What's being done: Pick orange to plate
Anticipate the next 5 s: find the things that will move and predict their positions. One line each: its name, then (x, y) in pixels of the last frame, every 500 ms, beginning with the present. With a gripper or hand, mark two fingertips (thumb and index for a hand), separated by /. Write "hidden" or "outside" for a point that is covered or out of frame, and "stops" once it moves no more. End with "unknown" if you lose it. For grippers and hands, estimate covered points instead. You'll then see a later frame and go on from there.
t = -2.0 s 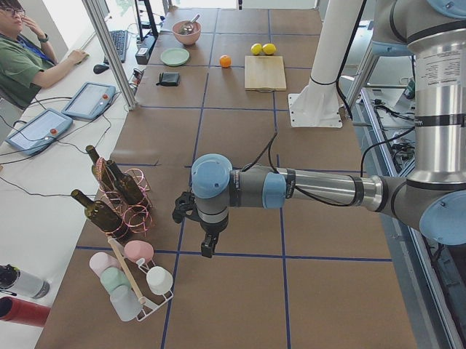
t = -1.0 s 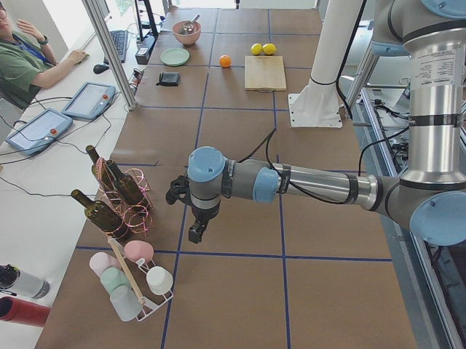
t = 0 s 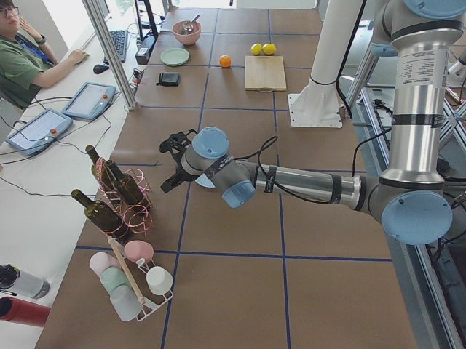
light blue plate: (210, 171) (210, 171) (210, 171) (211, 169) (211, 165) (212, 159) (218, 139) (224, 119) (227, 105) (223, 107) (222, 107)
left gripper: (164, 192)/(165, 188) (187, 194)/(189, 189) (202, 195)/(204, 189) (210, 193)/(213, 187) (212, 187)/(214, 181) (214, 179)/(216, 173) (220, 156)/(223, 151) (226, 133)/(229, 129) (229, 116)/(231, 113) (224, 117)/(226, 112) (207, 124)/(208, 119)

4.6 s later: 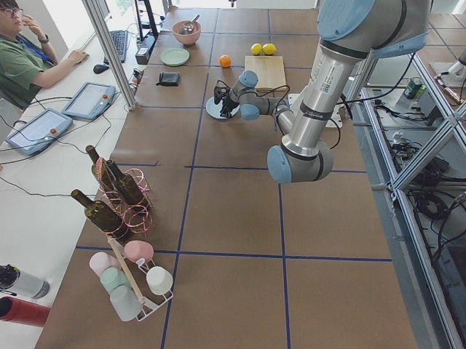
left gripper: (223, 117)/(225, 112) (205, 125)/(206, 120) (187, 133)/(186, 128) (176, 172)/(172, 167) (183, 211)/(179, 206) (199, 241)/(199, 236) (206, 253)/(208, 248) (205, 251)/(207, 247) (204, 250)/(206, 245) stops
right gripper: (233, 7)/(233, 5) (231, 7)/(231, 5) (230, 7)/(230, 4) (229, 9)/(229, 7) (226, 19)/(226, 16) (222, 33)/(222, 30) (221, 46)/(221, 42) (223, 57)/(223, 52) (224, 65)/(224, 59) (225, 65)/(225, 60) (221, 72)/(222, 66)
human hand on the left: (23, 25)/(20, 16) (25, 21)/(20, 13) (26, 18)/(20, 10) (28, 18)/(22, 9) (29, 18)/(24, 9) stops

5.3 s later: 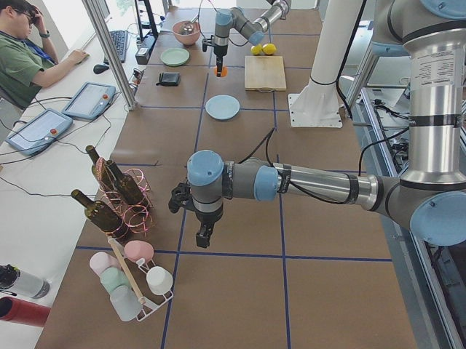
orange: (221, 71) (221, 85) (221, 99) (220, 104) stops
right gripper: (219, 76)/(220, 70) (218, 90)/(220, 84) (217, 105)/(219, 98) (212, 95)/(213, 90) (204, 76)/(205, 71) (207, 46)/(207, 43) (210, 17)/(210, 14) (219, 4)/(219, 2) (227, 5)/(227, 2) (235, 5)/(235, 3) (240, 6)/(240, 4)

